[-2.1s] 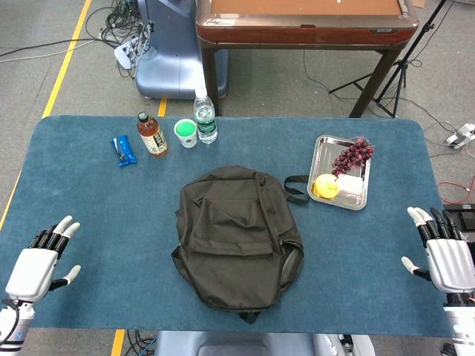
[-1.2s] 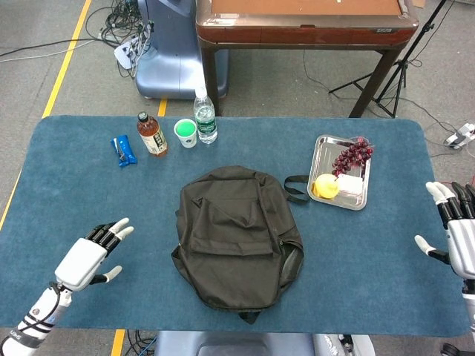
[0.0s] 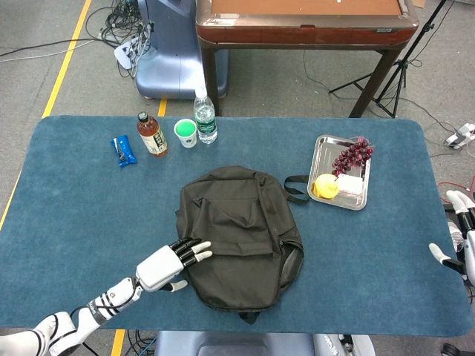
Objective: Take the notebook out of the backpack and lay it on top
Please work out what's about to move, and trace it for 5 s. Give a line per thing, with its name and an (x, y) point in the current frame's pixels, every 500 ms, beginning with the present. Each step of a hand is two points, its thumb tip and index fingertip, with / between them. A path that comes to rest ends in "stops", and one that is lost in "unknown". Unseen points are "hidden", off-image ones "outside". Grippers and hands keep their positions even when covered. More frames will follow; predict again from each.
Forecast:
left robot hand: (186, 283)/(212, 253) (196, 278)/(221, 249) (200, 264)/(216, 255) (194, 250)/(205, 233) (191, 234)/(198, 212) (191, 226)/(198, 204) (192, 225)/(200, 203) (190, 224)/(197, 201) stops
right robot hand: (430, 245)/(448, 191) (435, 245)/(452, 193) (434, 244)/(451, 192) (405, 251)/(411, 199) (353, 276)/(337, 228) (312, 295)/(283, 253) (283, 297)/(251, 261) (266, 279)/(236, 245) (259, 272)/(228, 240) (256, 272)/(226, 242) (254, 270)/(224, 242)

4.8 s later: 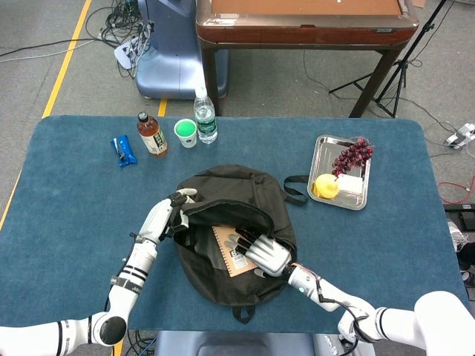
brown spiral notebook: (244, 243) (243, 241) (240, 236) (237, 233) (237, 232) (240, 235) (250, 238) (277, 242) (304, 236) (285, 230) (265, 223)
left robot hand: (187, 224)/(194, 201) (185, 225)/(192, 202) (185, 225)/(192, 203) (185, 224)/(191, 202) (185, 218)/(191, 196) (183, 212)/(189, 192) (179, 210)/(185, 193) (173, 217)/(180, 200) (173, 227)/(185, 211) (177, 231)/(184, 197) (173, 228)/(174, 186)
right robot hand: (255, 271)/(225, 243) (252, 268)/(223, 240) (244, 261)/(219, 239) (238, 257)/(226, 243) (238, 252)/(228, 240) (242, 248)/(234, 238) (259, 242)/(252, 233) (290, 230)/(280, 222) (316, 218)/(306, 209) (288, 210)/(282, 203) (279, 197)/(268, 163)

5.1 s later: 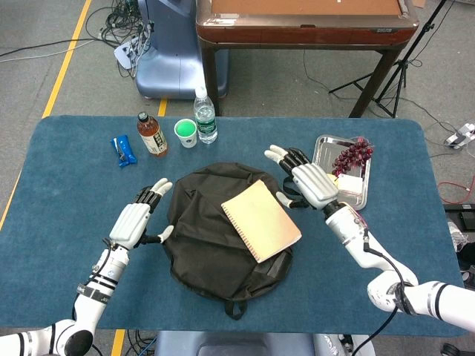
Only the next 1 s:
left robot hand: (172, 227)/(171, 184) (141, 214)/(137, 172) (92, 220)/(80, 177)
right robot hand: (278, 194)/(266, 153) (320, 189)/(312, 145) (393, 234)/(389, 199)

